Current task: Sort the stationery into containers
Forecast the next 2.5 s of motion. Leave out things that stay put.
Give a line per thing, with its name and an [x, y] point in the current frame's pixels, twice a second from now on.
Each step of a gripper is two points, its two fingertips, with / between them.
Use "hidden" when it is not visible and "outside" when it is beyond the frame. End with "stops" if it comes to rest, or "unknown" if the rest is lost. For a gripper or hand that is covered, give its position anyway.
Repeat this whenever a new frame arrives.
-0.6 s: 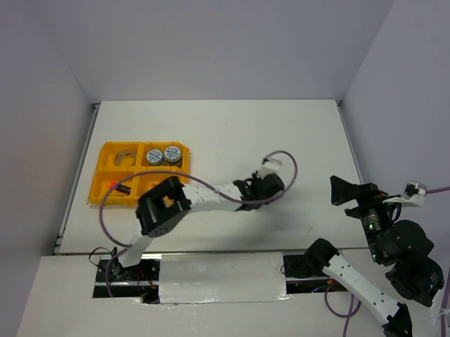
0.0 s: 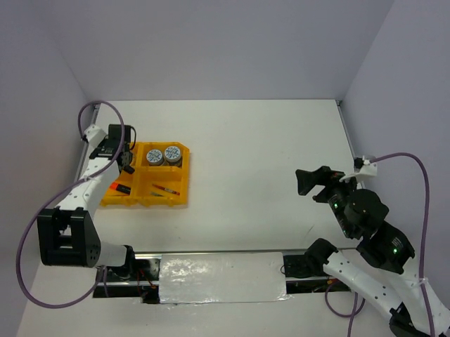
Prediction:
black highlighter with blue cap: [123, 165] [115, 175] [117, 183] stops
robot's left gripper: [116, 164]/[121, 158] [108, 177]/[113, 170] [101, 183]/[113, 163] [126, 153]/[150, 140] [106, 180]/[134, 174] [73, 201]/[101, 192]
robot's right gripper: [296, 168]/[321, 171] [283, 168]/[308, 169] [280, 169]/[304, 168] [293, 164]/[319, 162] [317, 184]/[342, 180] [322, 193]/[348, 189]

